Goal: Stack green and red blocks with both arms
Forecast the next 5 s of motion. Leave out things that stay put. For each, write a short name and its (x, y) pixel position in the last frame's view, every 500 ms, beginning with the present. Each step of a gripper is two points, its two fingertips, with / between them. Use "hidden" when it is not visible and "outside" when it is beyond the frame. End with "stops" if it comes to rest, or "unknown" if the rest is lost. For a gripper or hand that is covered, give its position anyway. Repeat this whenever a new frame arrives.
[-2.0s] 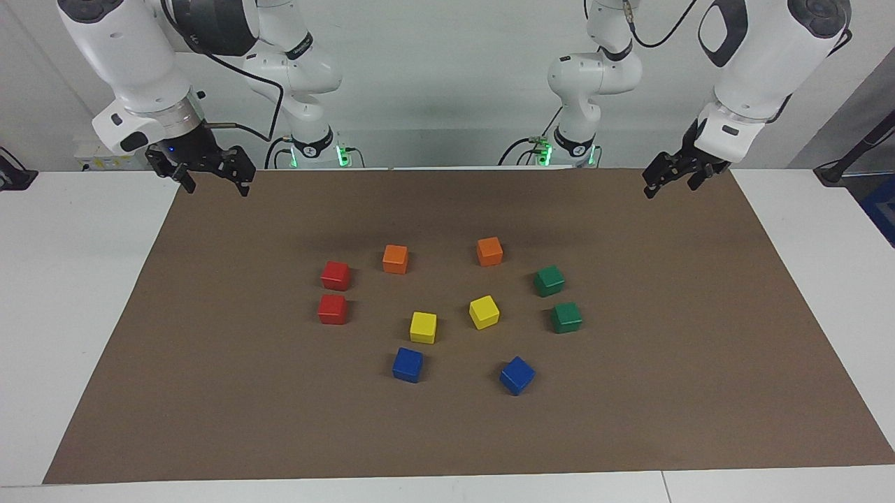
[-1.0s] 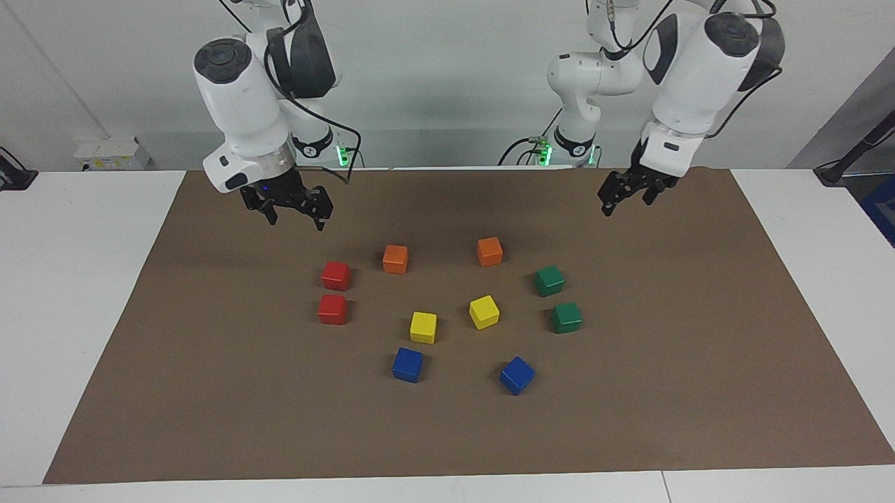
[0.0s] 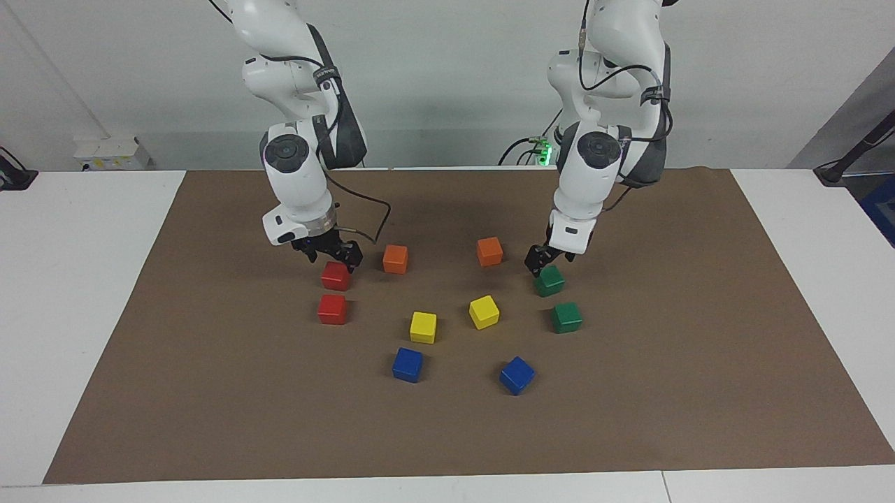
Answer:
red block: (336, 275) (336, 275) (330, 271) (307, 255) (235, 259) (228, 283) (235, 298) (239, 303) stops
green block: (550, 281) (550, 281) (550, 281) (550, 281) (550, 281) (548, 282) (554, 283) (618, 283) (678, 280) (682, 288) (680, 291)
robot's left gripper: (537, 274)/(568, 259) (531, 287)/(561, 273) (530, 286)/(560, 271) (529, 286)/(558, 272) (529, 286)/(556, 274) (532, 285)/(549, 278) (535, 286)/(553, 279) (603, 281)/(624, 278) (669, 276)/(689, 273) (666, 287)/(685, 285) (662, 288)/(688, 290)
robot's right gripper: (315, 261)/(350, 271) (317, 265)/(351, 274) (321, 272)/(351, 281) (311, 254)/(332, 259) (217, 255)/(242, 255) (214, 283)/(238, 282) (223, 297)/(247, 296) (226, 300)/(249, 299) (225, 301)/(251, 300) (210, 275)/(252, 275) (283, 263)/(325, 269)

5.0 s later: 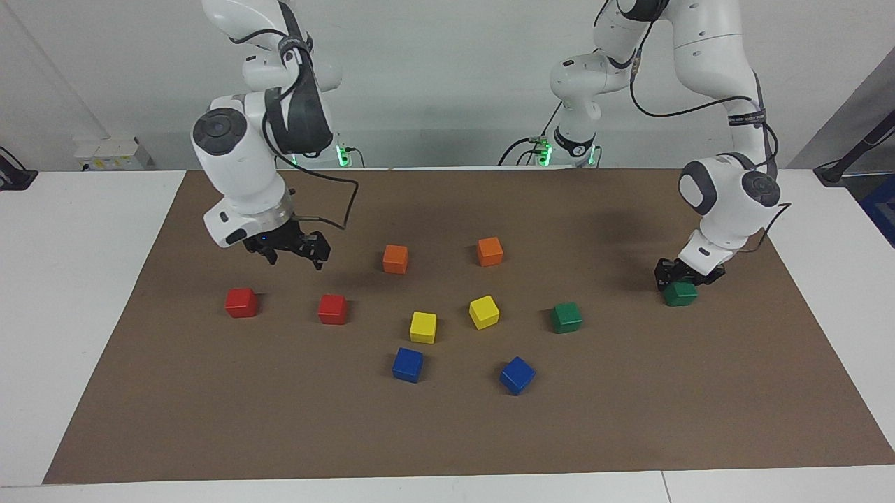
red block: (333, 309) (333, 309) (333, 309) (333, 309) (333, 309) (333, 309) (314, 290) (255, 270) (227, 275) (223, 284) (228, 289)
green block: (566, 317) (566, 317) (566, 317) (566, 317) (566, 317) (566, 317) (564, 318) (582, 315) (656, 294) (700, 282) (695, 283)
robot's left gripper: (663, 289)/(687, 290) (683, 272)/(722, 276) (612, 290)/(652, 288) (555, 313)/(593, 312) (549, 318)/(586, 316) (542, 320)/(579, 319) (550, 322)/(571, 321) (559, 322)/(580, 321) (649, 289)/(672, 288) (687, 286)/(709, 285) (677, 287)/(698, 286)
robot's right gripper: (278, 262)/(320, 267) (297, 288)/(338, 293) (301, 294)/(339, 303) (311, 299)/(349, 306) (311, 302)/(348, 308) (315, 304)/(348, 309) (314, 290)/(336, 293) (238, 264)/(263, 264) (210, 273)/(235, 271) (216, 281)/(240, 280) (220, 289)/(244, 287)

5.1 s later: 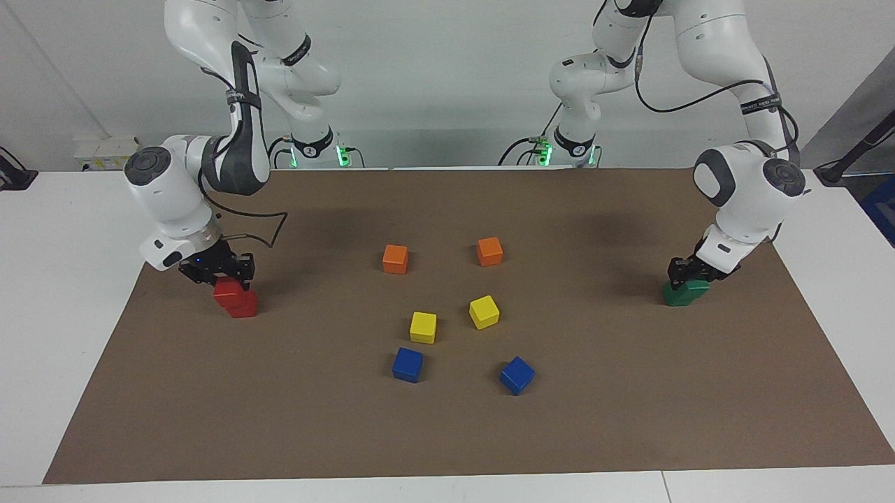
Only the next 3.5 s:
robot's left gripper: (677, 287)/(698, 286) (678, 285)/(702, 286) (672, 281)/(709, 282) (700, 262)/(742, 263) (695, 225)/(737, 218) (668, 214)/(707, 207) stops
robot's right gripper: (221, 289)/(245, 288) (224, 291)/(248, 289) (224, 290)/(247, 289) (222, 290)/(249, 288) (215, 283)/(255, 282) (212, 230)/(258, 229) (190, 190)/(239, 189) (190, 195)/(239, 195)

